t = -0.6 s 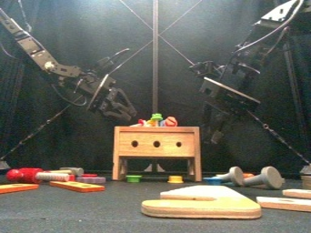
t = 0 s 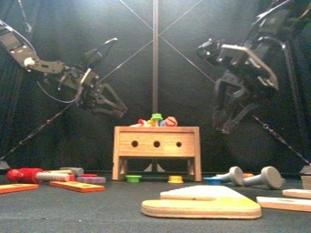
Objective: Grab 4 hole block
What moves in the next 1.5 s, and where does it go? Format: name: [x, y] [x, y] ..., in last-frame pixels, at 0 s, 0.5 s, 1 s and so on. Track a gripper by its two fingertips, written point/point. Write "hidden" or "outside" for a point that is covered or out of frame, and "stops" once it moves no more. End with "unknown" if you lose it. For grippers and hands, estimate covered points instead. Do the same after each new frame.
left gripper: [121, 116]/[127, 110] [112, 106]/[115, 99] [108, 111]/[111, 105] [105, 114]/[108, 108]
right gripper: [227, 133]/[217, 129] [304, 152]/[293, 149] [309, 175]/[307, 171] outside

